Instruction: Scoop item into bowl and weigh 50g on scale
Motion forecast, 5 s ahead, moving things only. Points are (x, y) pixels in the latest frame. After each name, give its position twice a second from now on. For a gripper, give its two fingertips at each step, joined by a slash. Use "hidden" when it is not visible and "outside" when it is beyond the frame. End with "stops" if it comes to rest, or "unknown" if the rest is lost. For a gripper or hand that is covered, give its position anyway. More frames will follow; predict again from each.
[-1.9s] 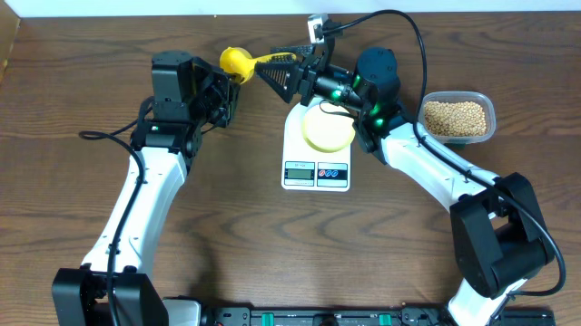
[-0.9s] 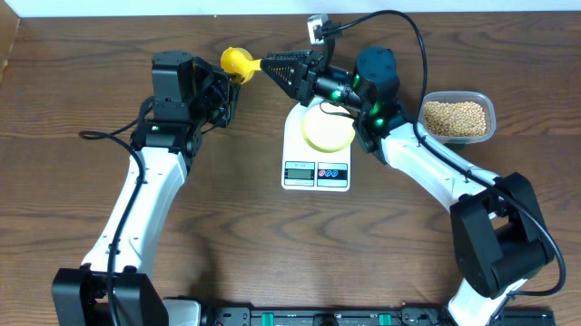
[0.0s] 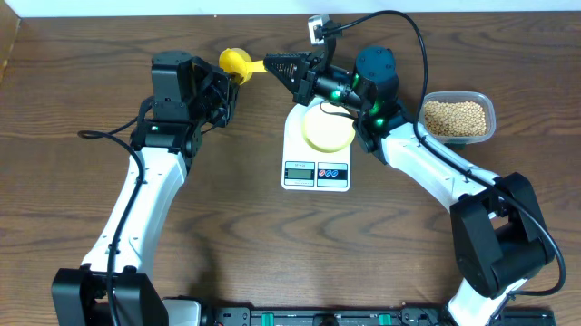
yellow plastic scoop: (247, 66) (247, 67) (247, 67) (264, 55) (304, 29) (339, 15) (339, 15) (341, 14) (343, 13) (345, 13) (350, 21)
robot's left gripper: (238, 77)/(238, 75) (236, 88)/(239, 63) (235, 94)/(240, 59) (235, 94)/(241, 59) (230, 91)/(246, 62) (224, 103)/(246, 78) (224, 101)/(251, 82) (232, 97)/(263, 84) stops
robot's right gripper: (267, 61)/(267, 61) (266, 62)/(266, 62) (266, 62)/(266, 62) (289, 48)/(289, 48) (326, 26)/(326, 26) (356, 15)/(356, 15) (356, 15)/(356, 15) (359, 14)/(359, 14) (360, 13)/(360, 13) (362, 12)/(362, 12) (364, 22)/(364, 22)

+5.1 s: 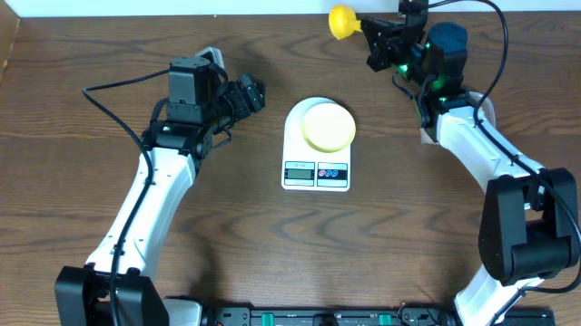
yellow plastic scoop: (350, 23) (369, 16) (394, 15) (382, 59) (375, 100) (370, 120) (370, 131) (371, 135) (369, 134) (367, 133) (365, 132)
robot's right gripper: (365, 22)/(365, 22) (381, 18)/(381, 18) (403, 15)/(403, 15) (390, 52)/(390, 52) (382, 86)/(382, 86) (379, 106)/(379, 106) (378, 113)/(378, 113) (381, 117)/(381, 117) (379, 117)/(379, 117) (378, 112)/(378, 112) (372, 114)/(372, 114)

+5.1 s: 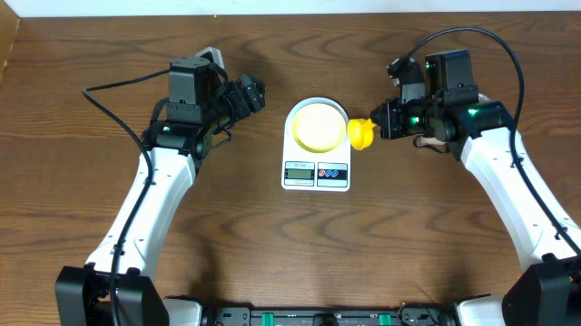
yellow plastic scoop: (364, 131) (356, 151) (343, 162) (340, 160) (341, 158) (357, 158) (390, 126) (413, 74) (433, 46) (443, 35) (443, 37)
robot's right gripper: (373, 115)/(373, 115) (367, 132)/(367, 132) (347, 145)/(347, 145) (342, 138)/(342, 138) (344, 141)/(344, 141) (365, 140)/(365, 140) (396, 107)/(396, 107) (425, 65)/(425, 65) (448, 38)/(448, 38) (457, 30)/(457, 30) (456, 33)/(456, 33)

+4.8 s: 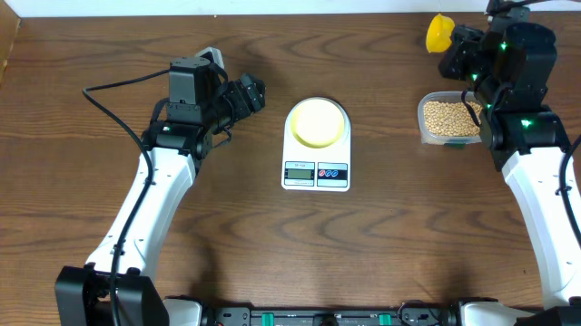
yellow plastic scoop: (443, 35) (442, 38) (443, 35) (444, 33) (443, 36) (442, 39) (446, 28) (447, 23) (447, 23) (442, 30) (441, 32)
robot's left gripper: (232, 97)/(262, 84) (232, 97)/(262, 84) (236, 101)/(268, 94) (255, 97)/(288, 105) (270, 99)/(304, 115) (277, 108)/(312, 126) (279, 116)/(314, 135) (278, 121)/(312, 140) (280, 126)/(313, 146) (285, 136)/(323, 160) (285, 144)/(322, 167)

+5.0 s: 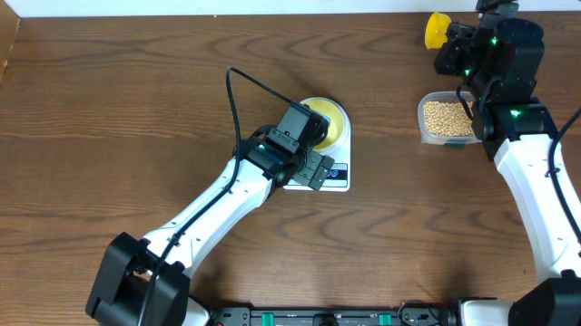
robot's left gripper: (285, 144)/(322, 167) (286, 148)/(324, 170) (287, 155)/(325, 177) stops

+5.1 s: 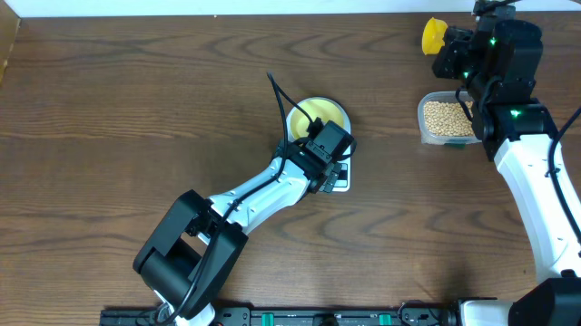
robot's left gripper: (286, 154)/(323, 171) (285, 154)/(322, 171) (285, 154)/(322, 172) (286, 154)/(322, 171) (285, 155)/(322, 172) (286, 155)/(322, 172) (286, 154)/(323, 171) (283, 155)/(320, 173) (277, 145)/(319, 162) stops

